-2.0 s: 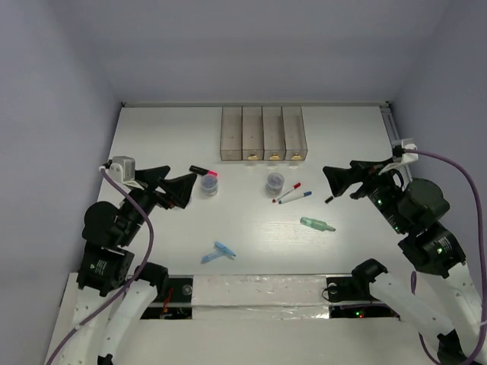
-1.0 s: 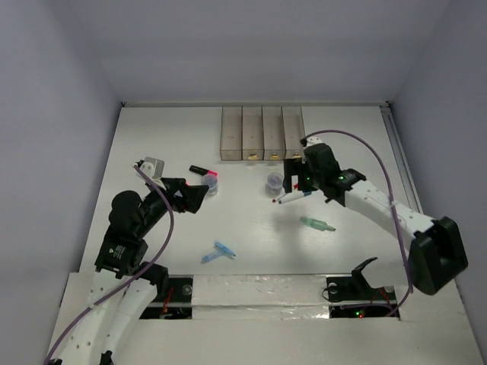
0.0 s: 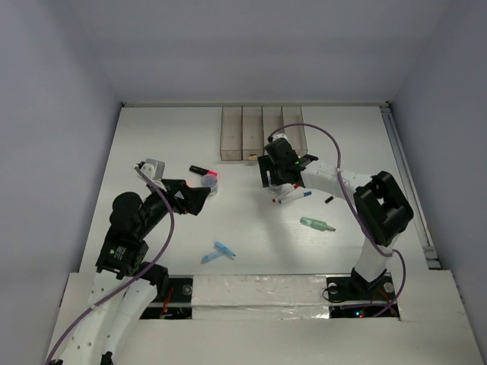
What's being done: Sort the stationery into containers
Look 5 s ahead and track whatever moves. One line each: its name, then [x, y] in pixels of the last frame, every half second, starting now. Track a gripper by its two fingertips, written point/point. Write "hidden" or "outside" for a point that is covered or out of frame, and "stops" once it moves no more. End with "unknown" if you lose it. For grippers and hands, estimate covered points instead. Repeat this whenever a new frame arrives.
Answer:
small clear jar of paper clips: [275, 183] [270, 173] [258, 146] hidden hidden hidden [255, 123] stops
robot's left gripper: [186, 181]/[210, 187] [186, 180]/[210, 187] [186, 180]/[210, 186] [184, 180]/[209, 184] [184, 180]/[209, 184] [185, 181]/[209, 184] [182, 185]/[207, 184] [197, 181]/[225, 180] [200, 184]/[227, 184] [197, 182]/[222, 180] [203, 180]/[218, 179]
robot's right gripper: [267, 180]/[286, 176] [269, 178]/[284, 175] [242, 122]/[258, 118] [226, 118]/[240, 113] [236, 111]/[250, 107] [251, 104]/[266, 101] [246, 111]/[267, 107] [261, 114]/[268, 113] [282, 147]/[303, 144] [288, 156]/[310, 152] [286, 161]/[307, 156]

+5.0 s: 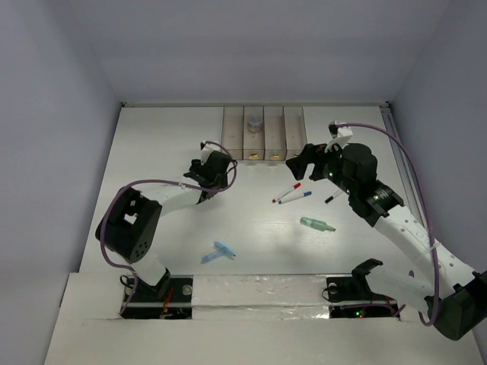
small clear jar of purplish clips: hidden [181, 196] hidden hidden hidden [181, 196] hidden hidden hidden hidden [254, 133]
robot's left gripper: [203, 180]/[218, 179] [224, 137]/[240, 136] [248, 124]/[262, 124] [248, 129]/[262, 130] [245, 124]/[269, 126] [190, 100]/[224, 98] [144, 172]/[176, 166] [131, 179]/[162, 171] [133, 176]/[164, 168] [137, 174]/[168, 168] [137, 174]/[169, 169]
robot's right gripper: [286, 161]/[307, 156] [290, 162]/[311, 158] [292, 168]/[312, 163] [292, 169]/[312, 164] [292, 171]/[312, 166] [244, 199]/[256, 192] [178, 209]/[197, 194] [177, 206]/[196, 191] [177, 199]/[191, 189] [191, 191]/[204, 183] [241, 133]/[254, 130]

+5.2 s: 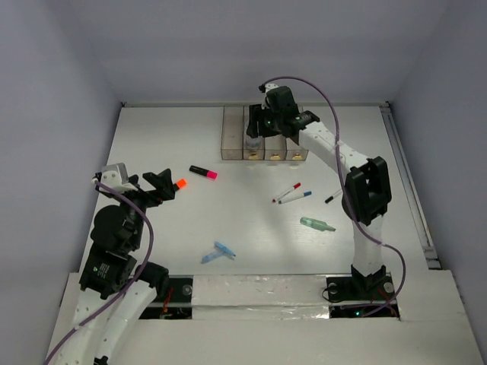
robot's right gripper: [247, 133]/[260, 131] [246, 139]/[258, 137] [249, 141]/[261, 140] [249, 136]/[260, 135] [253, 126]/[265, 124] [251, 128]/[263, 127] [252, 137]/[263, 135] [249, 121]/[261, 119] [249, 131]/[260, 130] [250, 127]/[261, 126] [250, 124]/[266, 123]

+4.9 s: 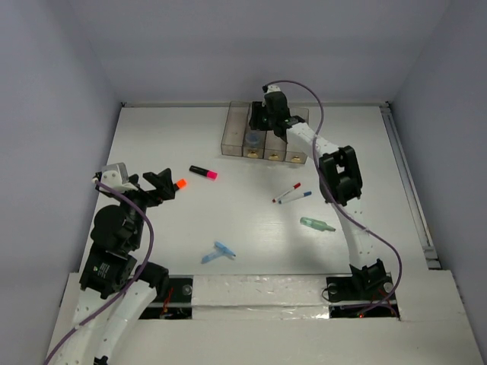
black highlighter with pink cap: [203, 172] [203, 172] [203, 172] [203, 172] [203, 166] [206, 160] [223, 116] [240, 122] [240, 133] stops
robot's left gripper: [138, 174]/[169, 168] [138, 174]/[169, 168] [139, 173]/[170, 168] [140, 173]/[171, 168] [140, 173]/[171, 167] [141, 173]/[172, 167] [152, 174]/[181, 169] [157, 178]/[185, 174] [157, 178]/[183, 174] [155, 185]/[180, 183] [164, 188]/[186, 188]
robot's right gripper: [252, 123]/[264, 122] [250, 115]/[267, 111] [211, 160]/[220, 152] [210, 180]/[220, 167] [209, 173]/[212, 169] [211, 168]/[215, 163] [234, 121]/[240, 119] [241, 128]/[246, 128] [235, 126]/[251, 126] [255, 120]/[270, 119] [272, 134]/[289, 131]

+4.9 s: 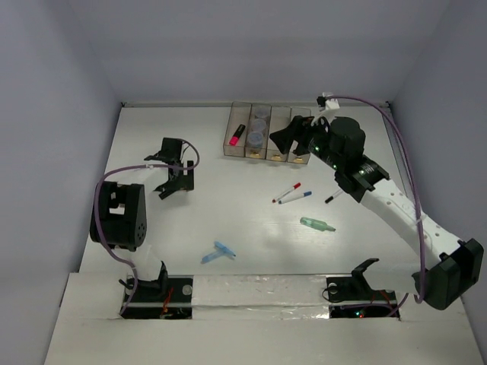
black highlighter with orange cap: [173, 189] [180, 188] [187, 182] [239, 124] [244, 120] [242, 130] [243, 134] stops
white marker with blue cap: [295, 198] [295, 198] [295, 198] [295, 198] [295, 198] [295, 198] [295, 198] [295, 198] [295, 198] [297, 197] [302, 176]
robot's left gripper: [163, 189]/[187, 189] [176, 184]/[181, 184] [189, 171]/[195, 171] [241, 112]/[247, 112] [242, 113]/[248, 113] [237, 114]/[247, 114] [231, 113]/[255, 114] [241, 186]/[262, 191] [241, 192]/[262, 197] [243, 194]/[264, 199] [244, 195]/[265, 201]
robot's right gripper: [270, 134]/[287, 131] [278, 136]/[295, 133] [287, 153]/[304, 149] [301, 170]/[319, 167] [301, 182]/[319, 180] [302, 186]/[319, 185] [306, 196]/[314, 196] [293, 200]/[307, 203] [293, 194]/[307, 198] [299, 193]/[302, 194] [304, 185]/[304, 185]

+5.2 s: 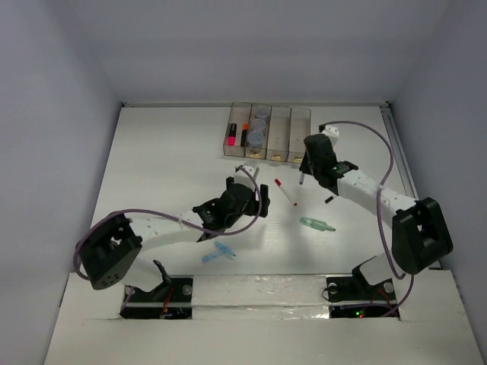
white marker with blue cap: [304, 168] [300, 136] [291, 143] [291, 144] [291, 144] hidden [291, 144] stops
white marker with red cap: [285, 192] [285, 192] [286, 192] [287, 192] hidden [309, 123] [297, 133] [295, 142] stops
robot's left gripper: [249, 195]/[269, 200] [266, 187]/[284, 189] [274, 187]/[291, 189] [281, 185]/[288, 186] [283, 185]/[285, 186] [311, 106]/[313, 106] [301, 122]/[303, 122] [288, 121]/[310, 125] [241, 138]/[269, 145] [220, 188]/[245, 195] [213, 191]/[240, 197]
robot's right gripper: [307, 162]/[307, 162] [302, 124]/[302, 124] [295, 126]/[312, 128] [302, 146]/[318, 149] [310, 163]/[327, 166] [318, 180]/[335, 185] [317, 189]/[334, 193] [318, 192]/[335, 198] [327, 190]/[347, 201] [334, 187]/[349, 196] [339, 186]/[340, 187]

